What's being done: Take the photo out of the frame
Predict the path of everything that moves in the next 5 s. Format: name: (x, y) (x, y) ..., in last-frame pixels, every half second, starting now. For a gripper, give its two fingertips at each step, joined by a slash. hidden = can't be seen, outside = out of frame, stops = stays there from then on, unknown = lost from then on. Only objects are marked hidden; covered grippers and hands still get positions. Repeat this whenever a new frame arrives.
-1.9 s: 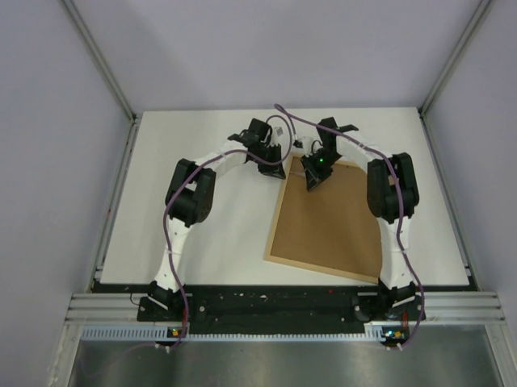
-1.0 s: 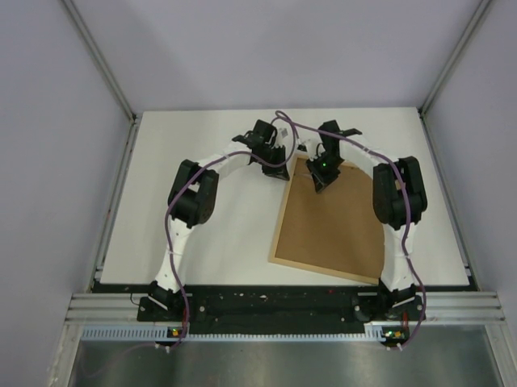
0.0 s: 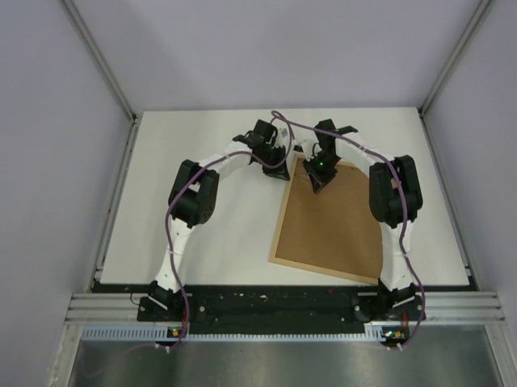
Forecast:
wooden picture frame: (344, 214) (344, 214) (343, 214) (341, 211) (340, 210) (338, 208) stops
small screwdriver: (313, 178) (313, 178) (313, 178) (309, 173) (306, 171) (302, 171) (302, 170) (312, 173) (322, 185) stops
robot's left gripper: (289, 179)/(290, 179) (289, 180)/(290, 179) (288, 179)/(289, 179) (285, 177)/(286, 177) (285, 177)/(285, 177) (280, 177)/(281, 177) (276, 178)/(278, 177) (277, 158)/(287, 158) (275, 166)/(289, 170) (271, 167)/(285, 171) (276, 169)/(282, 171)
robot's right gripper: (315, 192)/(316, 191) (314, 193)/(316, 192) (313, 193)/(314, 192) (309, 186)/(310, 185) (305, 183)/(306, 182) (298, 184)/(300, 183) (298, 187)/(299, 186) (319, 185)/(321, 184) (321, 198)/(323, 197) stops

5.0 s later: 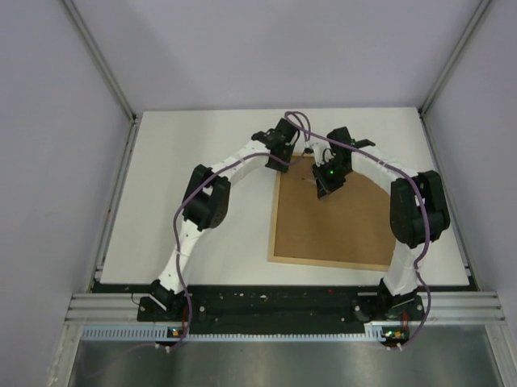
small screwdriver: (320, 183) (320, 183) (320, 183) (332, 177) (341, 165) stops
robot's left gripper: (276, 169)/(282, 171) (279, 169)/(279, 169) (279, 169)/(279, 169) (275, 170)/(275, 170) (258, 158)/(275, 159) (281, 145)/(295, 155) (283, 149)/(293, 165) (287, 153)/(292, 162) (288, 157)/(289, 160) (283, 157)/(285, 162) (272, 157)/(275, 162)
robot's right gripper: (319, 197)/(321, 196) (319, 197)/(321, 196) (319, 197)/(321, 196) (331, 190)/(333, 189) (339, 182)/(341, 181) (341, 178)/(343, 177) stops

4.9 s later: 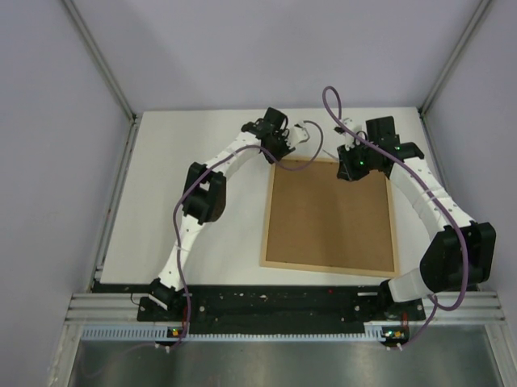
wooden picture frame: (330, 211) (325, 211) (312, 210) (309, 213) (308, 214) (309, 210) (313, 199) (316, 183) (320, 185) (322, 189) (322, 189)
small screwdriver: (341, 161) (340, 161) (340, 161) (338, 162) (337, 163) (336, 163) (334, 162) (329, 155) (314, 162) (297, 173) (290, 175)
robot's left gripper: (274, 157)/(276, 161) (267, 157)/(271, 164) (249, 163)/(252, 167) (240, 169)/(245, 174) (248, 166)/(251, 173) (250, 170)/(251, 171) (246, 169)/(248, 171) (243, 182)/(245, 183) (249, 206)/(257, 207) (236, 164)/(250, 165) (240, 168)/(253, 169)
robot's right gripper: (339, 175)/(341, 174) (339, 175)/(341, 174) (338, 175)/(340, 174) (334, 177)/(336, 176) (334, 177)/(336, 176) (334, 177)/(336, 176) (333, 177)/(335, 176) (327, 171)/(329, 170) (317, 177)/(318, 176) (298, 189)/(299, 188) (288, 189)/(290, 189)

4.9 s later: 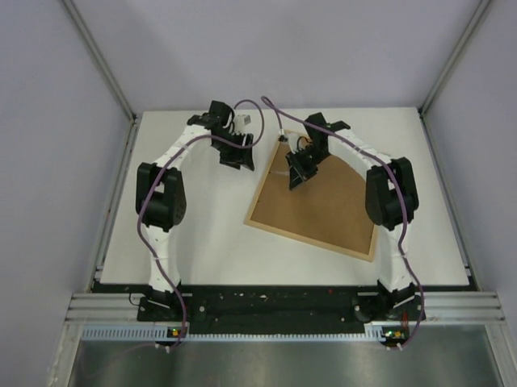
small screwdriver: (291, 174) (287, 182) (287, 196) (285, 201) (282, 199) (281, 200) stops
robot's left gripper: (240, 168)/(253, 169) (243, 174)/(255, 175) (243, 189)/(250, 189) (246, 195)/(251, 195) (249, 197)/(253, 197) (250, 199)/(254, 199) (251, 201)/(256, 201) stops
robot's right gripper: (290, 189)/(292, 189) (285, 197)/(286, 196) (292, 213)/(293, 212) (286, 215)/(288, 214) (281, 214)/(282, 212) (282, 214)/(283, 213) (284, 217)/(285, 216) stops

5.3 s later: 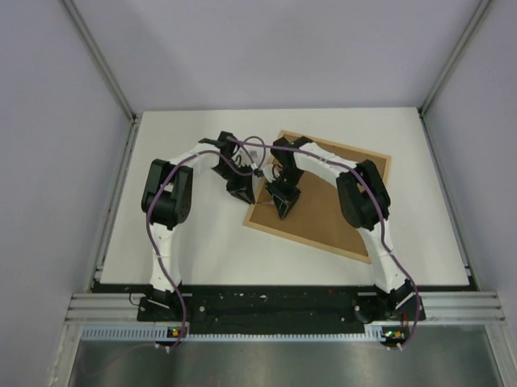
small screwdriver: (279, 202) (277, 197) (276, 192) (283, 188) (307, 177) (311, 183) (311, 184) (310, 185) (309, 189) stops
robot's left gripper: (253, 204)/(255, 203) (254, 203)/(256, 203) (254, 203)/(256, 202) (252, 199)/(255, 198) (250, 195)/(266, 200) (249, 197)/(262, 204) (252, 200)/(259, 203) (253, 200)/(257, 202) (252, 197)/(256, 197) (255, 189)/(258, 189) (252, 191)/(263, 194)
robot's right gripper: (280, 218)/(282, 217) (278, 211)/(279, 210) (276, 207)/(278, 206) (281, 196)/(282, 195) (309, 194)/(311, 193) (310, 198)/(311, 197) (308, 197)/(310, 196) (308, 199)/(309, 198) (306, 204)/(307, 203) stops

